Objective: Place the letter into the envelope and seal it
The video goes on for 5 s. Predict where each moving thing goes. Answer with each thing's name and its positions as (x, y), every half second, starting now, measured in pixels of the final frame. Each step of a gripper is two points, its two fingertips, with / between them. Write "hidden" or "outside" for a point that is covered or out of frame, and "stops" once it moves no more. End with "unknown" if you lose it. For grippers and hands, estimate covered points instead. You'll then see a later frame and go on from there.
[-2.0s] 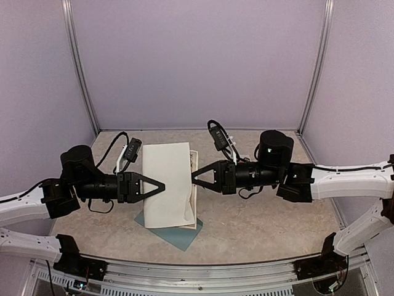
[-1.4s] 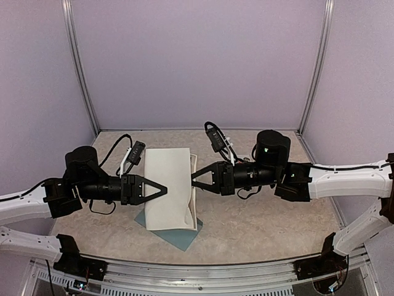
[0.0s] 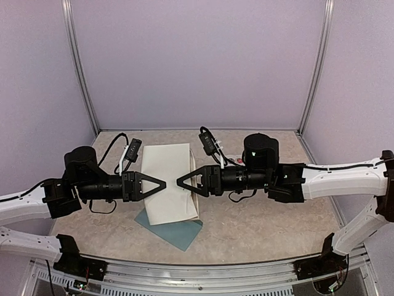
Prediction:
cream paper letter: (169, 184) (171, 187) (172, 188) (173, 188) (172, 186) (172, 185) (176, 185) (180, 180) (183, 175) (183, 179) (182, 187)
robot's left gripper: (165, 184)/(165, 184) (166, 188)/(167, 188) (166, 189)/(169, 189) (168, 190)/(171, 190) (168, 189)/(170, 189) (162, 187)/(168, 186) (158, 188)/(158, 188) (159, 195)/(158, 195) (160, 207)/(160, 208) (161, 211)/(160, 212) (162, 190)/(162, 190)
robot's right gripper: (178, 182)/(184, 180) (170, 187)/(176, 186) (169, 187)/(174, 186) (169, 188)/(173, 187) (170, 187)/(171, 187) (173, 184)/(174, 184) (178, 182)/(178, 182) (185, 174)/(185, 174) (187, 172)/(187, 172) (187, 174)/(187, 174) (185, 183)/(185, 183)

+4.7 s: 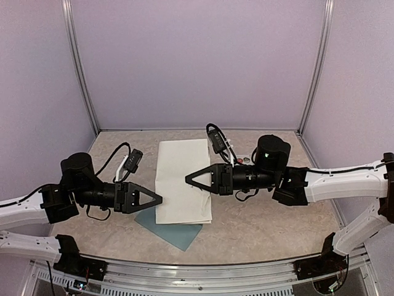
cream paper letter: (183, 182) (182, 190) (182, 194) (182, 196) (182, 198) (180, 196) (173, 176) (167, 156) (170, 159) (172, 161) (178, 165)
robot's left gripper: (162, 199)/(161, 200) (162, 187)/(161, 187) (158, 179)/(158, 178) (156, 171)/(155, 171) (152, 166)/(151, 165) (162, 172)/(162, 175) (156, 181)/(156, 181) (136, 149)/(136, 149) (142, 155)/(142, 155) (148, 160)/(149, 160) (162, 164)/(162, 164)
robot's right gripper: (187, 178)/(187, 178) (184, 186)/(184, 186) (184, 190)/(184, 190) (184, 192)/(184, 192) (184, 194)/(184, 194) (182, 201)/(182, 201) (199, 189)/(207, 183) (194, 179)/(199, 176) (188, 168)/(189, 168) (190, 168)/(191, 168) (187, 169)/(188, 169)

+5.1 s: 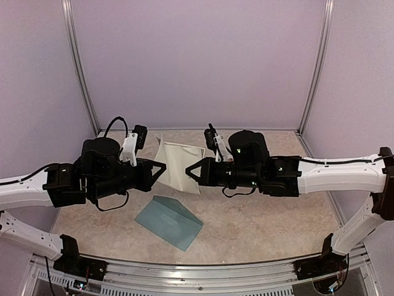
cream paper letter: (179, 166) (180, 165) (176, 167) (173, 192) (168, 185) (162, 161) (163, 153) (171, 121) (167, 114) (169, 120) (174, 126)
robot's left gripper: (165, 167)/(165, 167) (177, 173)/(177, 173) (135, 153)/(154, 154) (157, 171)/(163, 182) (167, 185)/(167, 185) (146, 151)/(146, 151) (147, 145)/(147, 145) (152, 150)/(146, 149) (168, 149)/(164, 148) (158, 145)/(158, 145) (162, 154)/(162, 153)
robot's right gripper: (186, 171)/(187, 171) (182, 170)/(182, 170) (195, 168)/(196, 168) (192, 195)/(192, 195) (195, 195)/(199, 188) (204, 179)/(206, 170) (181, 163)/(181, 162) (189, 134)/(189, 134) (183, 129)/(183, 129) (193, 124)/(195, 123) (198, 125)/(199, 125)

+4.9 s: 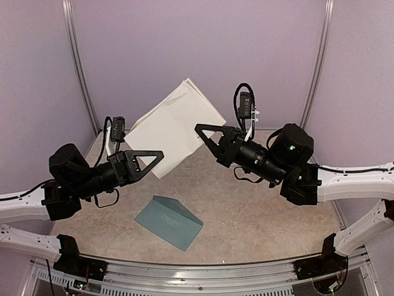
cream paper letter: (174, 128) (176, 120) (176, 120) (175, 127) (163, 132) (160, 145) (188, 147) (181, 190) (172, 162) (165, 141) (164, 138)
robot's left gripper: (162, 154)/(162, 154) (167, 149)/(166, 146) (164, 143)/(163, 138) (160, 139)/(160, 138) (160, 142)/(160, 142) (157, 145)/(157, 145) (130, 148)/(142, 143) (157, 159)/(168, 168) (158, 155)/(158, 155) (131, 123)/(131, 123) (134, 132)/(132, 132)
robot's right gripper: (197, 126)/(197, 126) (197, 118)/(197, 118) (199, 120)/(199, 120) (197, 128)/(197, 128) (177, 135)/(178, 135) (174, 147)/(174, 146) (198, 144)/(199, 144) (193, 177)/(193, 177) (209, 174)/(215, 166) (197, 169)/(196, 164) (182, 154)/(182, 153)

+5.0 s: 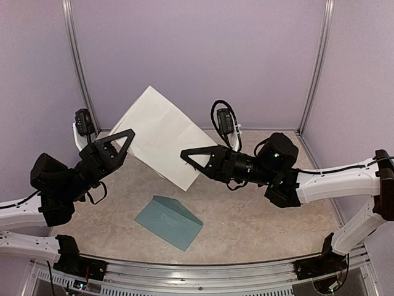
cream paper letter: (164, 138) (178, 161) (178, 211) (182, 214) (183, 216) (185, 218) (179, 217) (174, 216) (170, 215) (177, 207) (181, 210)
robot's left gripper: (133, 131)/(132, 131) (111, 127)/(120, 126) (165, 176)/(171, 189) (172, 195)/(174, 201) (172, 201)/(173, 208) (172, 205)/(173, 210) (174, 206)/(174, 206) (173, 199)/(173, 199) (168, 193)/(168, 193) (158, 198)/(158, 198) (161, 203)/(161, 203)
robot's right gripper: (182, 154)/(181, 152) (194, 167)/(194, 167) (194, 209)/(194, 209) (197, 211)/(198, 211) (199, 213)/(199, 212) (200, 214)/(200, 214) (200, 211)/(200, 211) (183, 215)/(188, 201) (170, 226)/(176, 211) (212, 145)/(222, 138) (195, 174)/(206, 166)

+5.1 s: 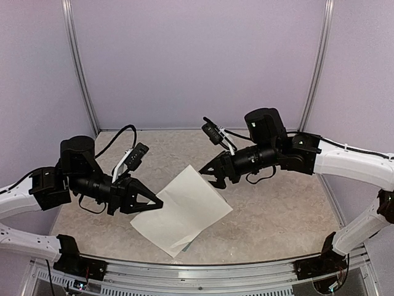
cream paper letter: (181, 211) (172, 228) (168, 228) (167, 229) (169, 228) (169, 228) (169, 228) (167, 223) (170, 203) (166, 155) (151, 126)
robot's left gripper: (162, 204)/(162, 204) (165, 203)/(165, 203) (165, 203)/(165, 203) (163, 197)/(164, 205) (162, 191)/(161, 202) (166, 201)/(166, 201) (165, 199)/(165, 199) (158, 193)/(158, 193) (158, 202)/(158, 202) (144, 145)/(144, 145) (132, 130)/(132, 130)
robot's right gripper: (192, 180)/(202, 171) (172, 213)/(173, 201) (165, 222)/(166, 215) (163, 220)/(163, 219) (165, 221)/(165, 220) (166, 222)/(167, 221) (175, 226)/(175, 222) (185, 229)/(186, 229) (189, 220)/(190, 217) (177, 166)/(187, 162) (158, 130)/(163, 134)

